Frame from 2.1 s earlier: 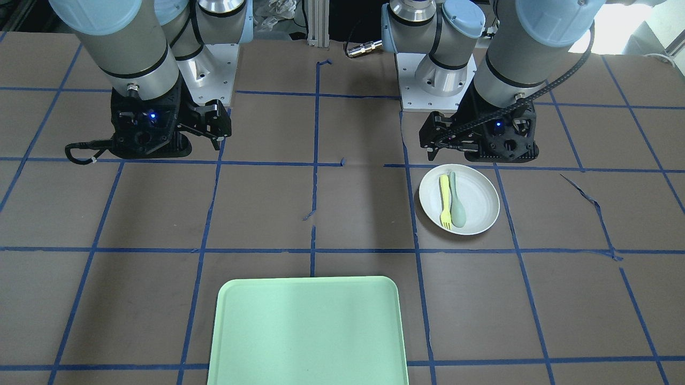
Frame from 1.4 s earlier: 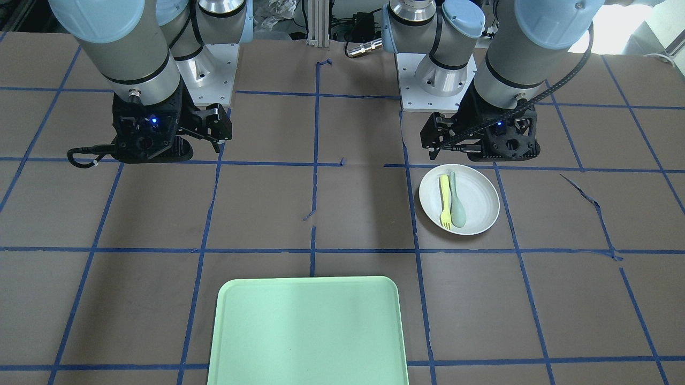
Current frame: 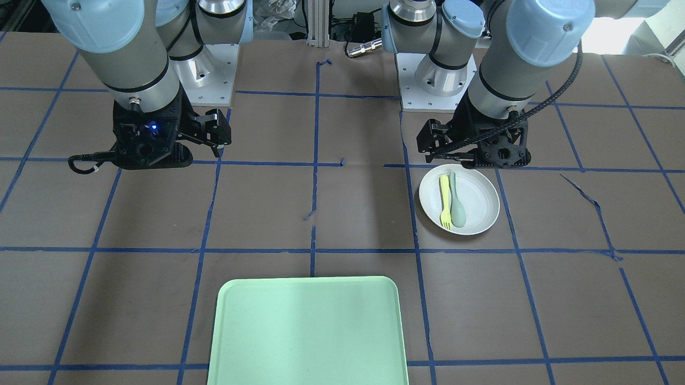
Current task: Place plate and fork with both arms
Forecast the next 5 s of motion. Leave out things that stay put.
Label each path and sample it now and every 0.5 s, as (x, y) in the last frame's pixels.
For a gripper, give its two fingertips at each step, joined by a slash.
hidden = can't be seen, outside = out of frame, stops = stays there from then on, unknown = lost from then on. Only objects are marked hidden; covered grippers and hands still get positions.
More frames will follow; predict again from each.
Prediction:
white round plate: (459, 200) (459, 200) (459, 200) (459, 200) (459, 200) (459, 200) (436, 227) (405, 263) (375, 298) (348, 316) (323, 327)
yellow plastic fork: (445, 202) (445, 202) (445, 202) (445, 202) (445, 202) (444, 201) (420, 229) (389, 266) (358, 303) (331, 321) (307, 333)
pale green spoon: (456, 201) (456, 201) (456, 201) (456, 201) (456, 201) (455, 200) (432, 226) (401, 261) (370, 295) (345, 313) (321, 325)
robot's left gripper: (476, 158)/(430, 160) (487, 163)/(441, 165) (526, 189)/(485, 187) (518, 199)/(487, 193) (501, 201)/(479, 195) (494, 203)/(491, 202) (505, 210)/(503, 210) (487, 230)/(485, 230) (427, 284)/(425, 284) (368, 320)/(366, 320) (351, 329)/(350, 328)
robot's right gripper: (215, 152)/(160, 156) (214, 154)/(160, 158) (215, 159)/(160, 163) (215, 161)/(161, 164) (216, 162)/(161, 166) (215, 162)/(161, 166) (215, 162)/(161, 166) (215, 162)/(161, 166) (215, 162)/(161, 166) (217, 162)/(163, 165) (218, 166)/(165, 169)

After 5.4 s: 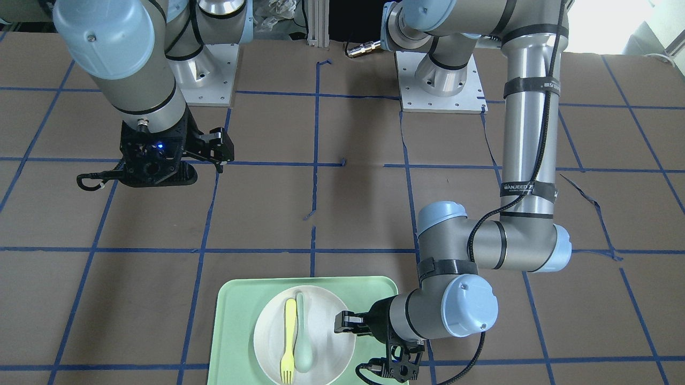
yellow plastic fork: (289, 341) (289, 341) (289, 341) (289, 341) (289, 341) (289, 341) (289, 341) (289, 341) (289, 341) (279, 343) (266, 345)
robot's left gripper: (355, 330)/(340, 328) (411, 312)/(369, 308) (491, 251)/(448, 246) (502, 226)/(461, 223) (498, 224)/(458, 221) stops
robot's right gripper: (218, 168)/(165, 172) (221, 221)/(167, 224) (250, 284)/(212, 287) (279, 318)/(250, 319) (292, 330)/(269, 332) (294, 330)/(273, 331) (296, 329)/(276, 331) (297, 329)/(276, 330) (295, 328)/(278, 330) (290, 329)/(283, 329) (281, 332)/(277, 333)

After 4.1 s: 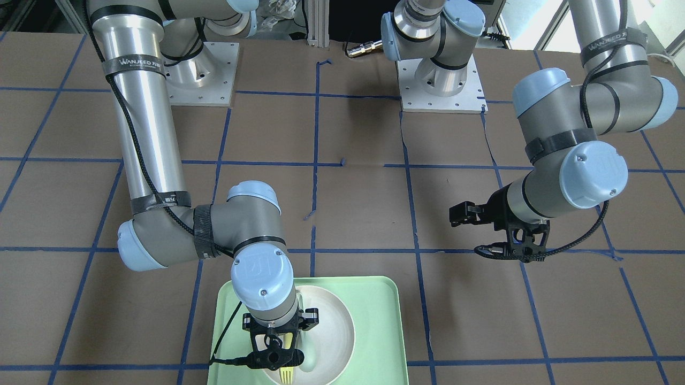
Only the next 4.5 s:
yellow plastic fork: (289, 341) (276, 343) (261, 345) (232, 346) (230, 348) (223, 348) stops
robot's left gripper: (493, 225)/(454, 222) (493, 225)/(454, 222) (493, 226)/(454, 223) (493, 226)/(454, 223) (493, 226)/(454, 223) (498, 223)/(457, 220) (498, 206)/(454, 208) (469, 174)/(422, 176) (472, 166)/(425, 168) (463, 147)/(415, 148)
robot's right gripper: (293, 329)/(280, 330) (288, 330)/(284, 330) (271, 337)/(266, 337) (238, 343)/(234, 343) (241, 338)/(226, 340) (232, 303)/(184, 307) (208, 223)/(155, 224) (213, 156)/(158, 158) (219, 152)/(166, 154) (218, 153)/(164, 156)

